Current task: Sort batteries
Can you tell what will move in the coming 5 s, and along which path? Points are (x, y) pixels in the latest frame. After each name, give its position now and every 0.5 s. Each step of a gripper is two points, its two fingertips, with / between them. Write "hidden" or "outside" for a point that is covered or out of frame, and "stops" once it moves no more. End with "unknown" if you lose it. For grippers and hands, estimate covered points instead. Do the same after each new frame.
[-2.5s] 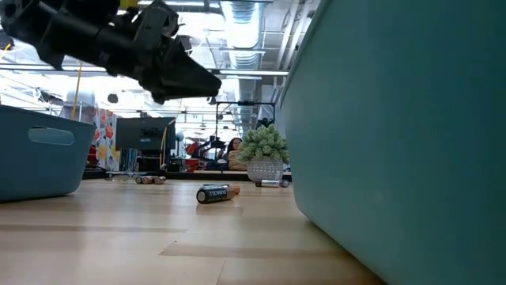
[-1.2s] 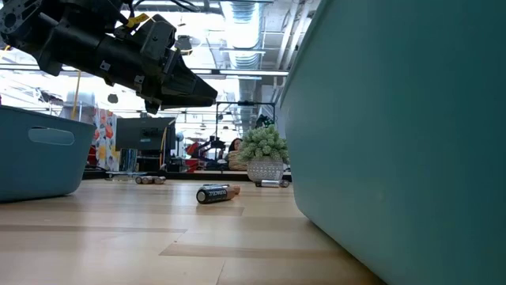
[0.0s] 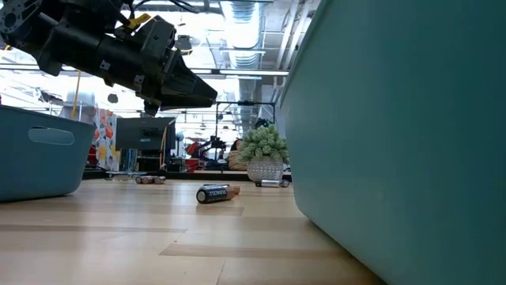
black and copper battery: (221, 189) (221, 189) (221, 189) (221, 189) (221, 189) (221, 189) (221, 189) (221, 189) (221, 173) (221, 156) (183, 95)
robot's left gripper: (211, 101)/(215, 93) (207, 122)/(211, 115) (203, 134)/(205, 129) (196, 143)/(198, 138) (201, 157)/(203, 155) (205, 173)/(204, 171) (208, 178)/(207, 178) (209, 188)/(209, 190) (209, 190)/(210, 190) (212, 176)/(212, 176) (188, 95)/(187, 94)
robot's right gripper: (384, 70)/(382, 73) (412, 4)/(395, 24) (430, 19)/(381, 65) outside outside outside outside outside outside stops

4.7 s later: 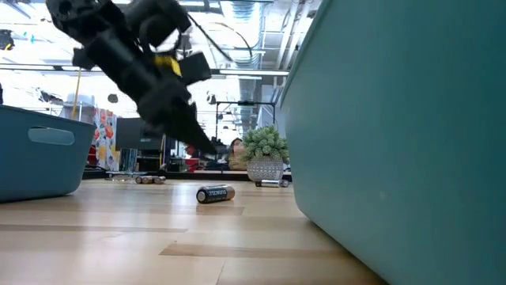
black and copper battery: (221, 150) (157, 58) (66, 95) hidden hidden hidden hidden hidden hidden hidden hidden
robot's left gripper: (215, 148)/(215, 148) (145, 61)/(143, 58) (42, 87)/(41, 83) (3, 113)/(5, 105) (52, 105)/(54, 88) (121, 66)/(121, 50) (132, 57)/(134, 44) (132, 57)/(135, 46) (132, 60)/(135, 50) stops
robot's right gripper: outside outside outside outside (329, 5)/(328, 15) (310, 70)/(312, 76) (319, 139)/(314, 139) (308, 161)/(298, 159) (303, 168)/(294, 166) (322, 149)/(326, 151) (356, 164)/(368, 165)

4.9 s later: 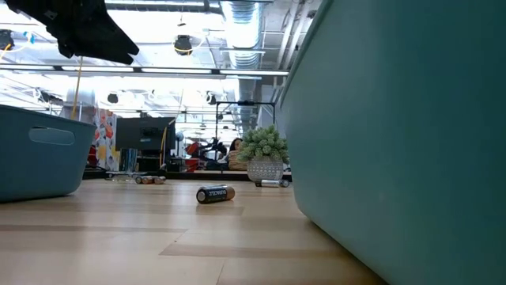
robot's left gripper: (134, 59)/(139, 50) (134, 60)/(139, 51) (134, 60)/(139, 50) (133, 60)/(138, 51) (133, 60)/(138, 51) (133, 60)/(138, 51) (136, 65)/(141, 58) (140, 64)/(147, 56) (141, 63)/(148, 54) (141, 64)/(147, 55) (201, 91)/(204, 86)
robot's right gripper: (352, 160)/(362, 162) (363, 179)/(376, 179) (365, 190)/(378, 189) (373, 191)/(377, 190) (375, 184)/(376, 184) (354, 135)/(355, 135) (352, 46)/(351, 47) (409, 41)/(382, 79) (339, 49)/(335, 67) (340, 111)/(352, 116) (332, 106)/(340, 112)

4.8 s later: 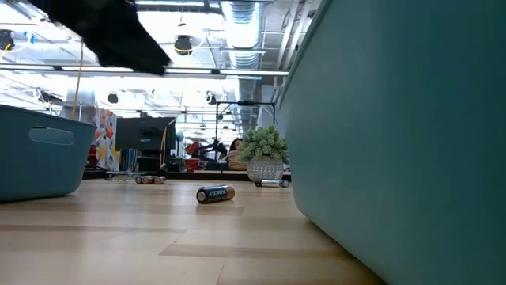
silver and black battery: (268, 184) (268, 184) (268, 184) (268, 184) (268, 184) (269, 171) (270, 153) hidden hidden hidden hidden
robot's left gripper: (169, 72)/(173, 64) (231, 117)/(233, 115) (259, 158)/(260, 160) (262, 180)/(263, 181) (257, 187)/(257, 188) (257, 184)/(257, 184) (272, 128)/(272, 128) (305, 79)/(302, 78) outside (332, 61)/(312, 42) (316, 26)/(309, 12)
robot's right gripper: (334, 108)/(343, 114) (332, 100)/(334, 107) (345, 73)/(340, 84) (355, 62)/(346, 75) (354, 62)/(346, 75) (353, 62)/(346, 75) (342, 56)/(337, 69) (324, 45)/(325, 54) (324, 50)/(328, 59) (324, 50)/(328, 59) (326, 65)/(332, 73)

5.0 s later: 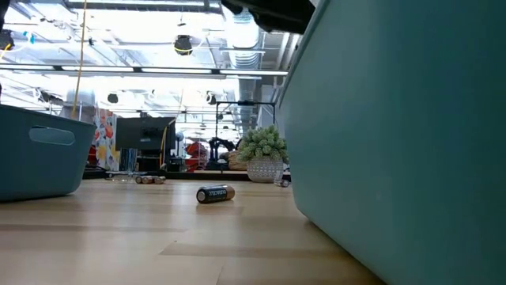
robot's left gripper: (316, 26)/(309, 12) (286, 25)/(285, 15) (226, 72)/(228, 64) (185, 107)/(187, 99) (182, 110)/(183, 102) (182, 110)/(183, 102) (182, 111)/(183, 103) (182, 111)/(182, 103) stops
robot's right gripper: (326, 65)/(332, 73) (315, 126)/(324, 131) (303, 149)/(313, 152) (288, 163)/(301, 167) (293, 173)/(308, 175) (296, 189)/(311, 189) (303, 192)/(314, 191) (312, 195)/(321, 193) (318, 194)/(318, 193) (296, 123)/(296, 123) (326, 2)/(325, 3)

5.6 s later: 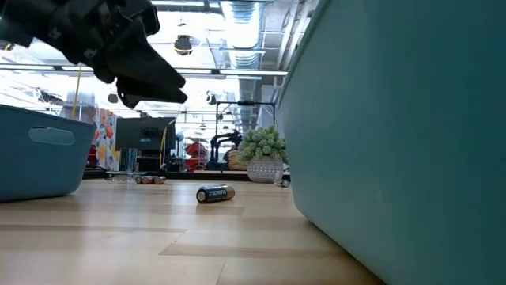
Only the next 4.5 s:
robot's left gripper: (185, 95)/(184, 81) (190, 145)/(187, 139) (194, 152)/(195, 150) (180, 179)/(182, 180) (189, 184)/(196, 183) (187, 197)/(198, 196) (193, 203)/(205, 203) (194, 201)/(205, 201) (196, 201)/(207, 200) (198, 200)/(210, 199)
robot's right gripper: (426, 8)/(384, 49) outside/(329, 7) outside outside outside/(327, 0) outside outside outside outside/(322, 3) outside/(322, 4)

